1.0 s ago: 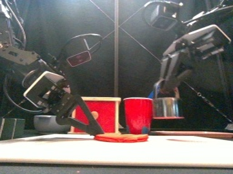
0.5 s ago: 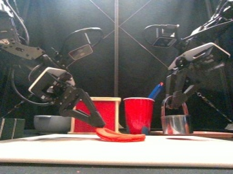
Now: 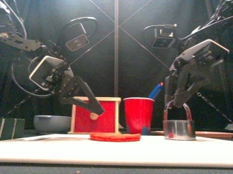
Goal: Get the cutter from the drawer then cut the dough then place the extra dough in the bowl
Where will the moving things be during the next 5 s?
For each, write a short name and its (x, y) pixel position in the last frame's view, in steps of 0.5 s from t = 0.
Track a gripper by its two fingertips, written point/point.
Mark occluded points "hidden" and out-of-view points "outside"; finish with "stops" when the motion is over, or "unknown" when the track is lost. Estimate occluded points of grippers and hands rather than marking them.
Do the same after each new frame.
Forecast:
orange dough ring: (115, 137) (115, 137) (115, 137) (115, 138) (116, 135) (116, 114) (103, 75) (73, 85) (57, 100) (56, 107) hidden
left gripper: (100, 114)/(103, 112) (107, 116)/(110, 114) (115, 136)/(119, 133) (116, 137)/(120, 135) (117, 132)/(120, 130) (115, 102)/(118, 100) (101, 62)/(103, 60) (72, 73)/(74, 72) (57, 89)/(60, 87) (52, 97)/(58, 93) (51, 100)/(58, 94)
right gripper: (177, 107)/(168, 108) (175, 106)/(167, 106) (176, 106)/(168, 107) (176, 107)/(168, 108) (174, 103)/(165, 104) (171, 94)/(163, 96) (161, 80)/(157, 78) (161, 81)/(157, 79) (161, 81)/(157, 79) (161, 82)/(157, 81) (161, 83)/(157, 81)

